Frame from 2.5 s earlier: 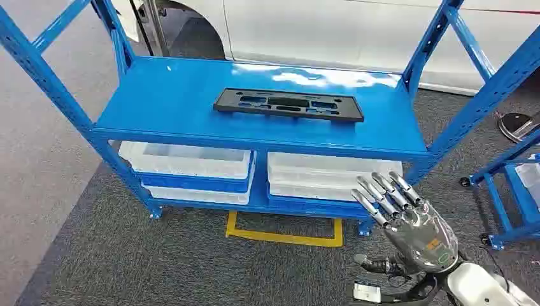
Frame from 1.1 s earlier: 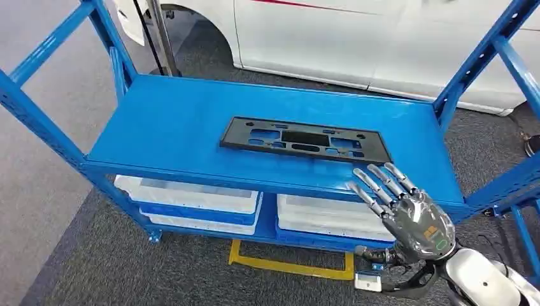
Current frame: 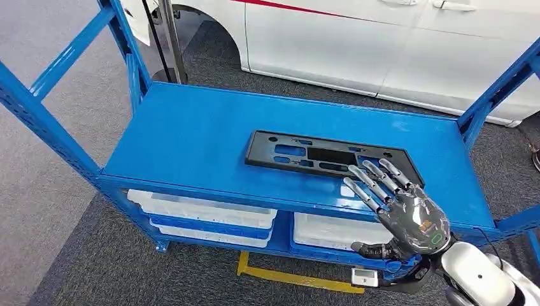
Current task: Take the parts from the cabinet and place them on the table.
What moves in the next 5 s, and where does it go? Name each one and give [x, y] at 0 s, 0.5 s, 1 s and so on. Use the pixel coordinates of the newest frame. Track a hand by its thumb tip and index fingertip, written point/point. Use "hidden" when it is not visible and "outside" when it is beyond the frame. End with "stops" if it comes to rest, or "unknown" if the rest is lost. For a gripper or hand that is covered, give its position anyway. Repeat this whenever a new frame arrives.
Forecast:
black license plate holder: [333, 158] [324, 156] [324, 156] [324, 156] [324, 156] [329, 158] [318, 160] [319, 162] [327, 162] stops
right robot hand: [352, 246]/[345, 180] [353, 242]/[346, 176] [352, 215]/[348, 152] [341, 198]/[342, 143] [336, 198]/[337, 144] [334, 199]/[334, 146] [334, 199]/[335, 148] [336, 202]/[333, 150] [340, 209]/[327, 156] [345, 206]/[325, 157] [343, 195]/[333, 150]

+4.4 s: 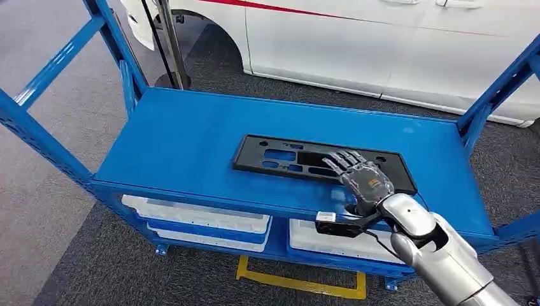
black license plate holder: [324, 162] [324, 162] [324, 162] [324, 162] [323, 162] [325, 163] [326, 163] [326, 164] [316, 151] [307, 138] [310, 140]
right robot hand: [345, 208]/[323, 159] [344, 197]/[331, 151] [342, 186]/[339, 143] [342, 182]/[343, 140] [347, 179]/[349, 148] [352, 176]/[353, 156] [353, 175]/[354, 157] [353, 175]/[354, 158] [352, 162]/[349, 145] [352, 149]/[345, 131] [355, 150]/[348, 131]

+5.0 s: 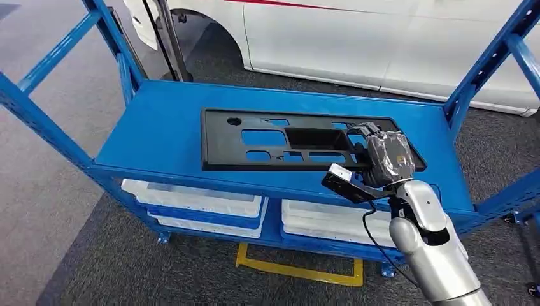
black license plate holder: [310, 140] [310, 140] [311, 141] [312, 142] [314, 143] [316, 144] [316, 146] [315, 148] [312, 148] [310, 153] [310, 166]
right robot hand: [355, 150]/[348, 131] [355, 150]/[348, 131] [356, 151]/[348, 132] [357, 152]/[349, 133] [359, 153]/[350, 134] [360, 154]/[351, 136] [359, 154]/[351, 136] [357, 154]/[348, 136] [354, 153]/[345, 135] [353, 156]/[344, 138] [353, 168]/[344, 151]

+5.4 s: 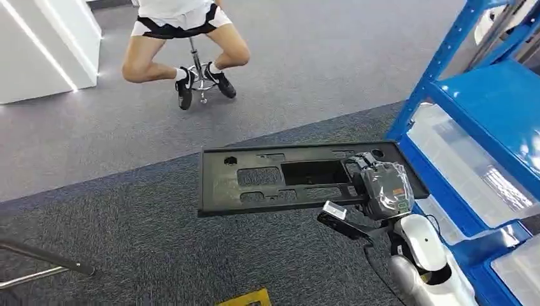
black license plate holder: [310, 177] [316, 178] [314, 178] [313, 177] [312, 174] [310, 170] [307, 165] [305, 160] [307, 156] [309, 152] [308, 151]
right robot hand: [354, 178]/[344, 161] [360, 178]/[351, 161] [358, 178]/[349, 162] [355, 176]/[347, 160] [353, 172]/[345, 156] [352, 167]/[343, 151] [349, 162]/[340, 146] [347, 156]/[337, 140] [349, 152]/[340, 137] [351, 148]/[342, 133] [349, 146]/[340, 132]

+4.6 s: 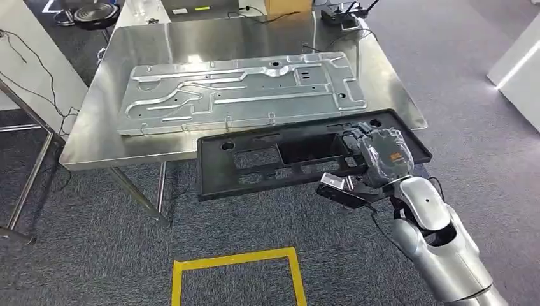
right robot hand: [352, 147]/[343, 133] [348, 146]/[339, 132] [351, 144]/[342, 129] [354, 139]/[345, 126] [353, 138]/[344, 125] [351, 138]/[341, 125] stops

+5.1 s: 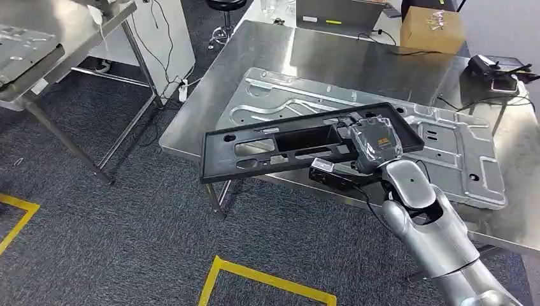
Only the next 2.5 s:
black license plate holder: [309, 141] [326, 144] [345, 148] [369, 155] [384, 162] [381, 179]
right robot hand: [347, 136]/[337, 123] [365, 142]/[357, 128] [382, 149]/[374, 134] [405, 158]/[399, 142] [419, 167]/[413, 151] [412, 185]/[407, 169]

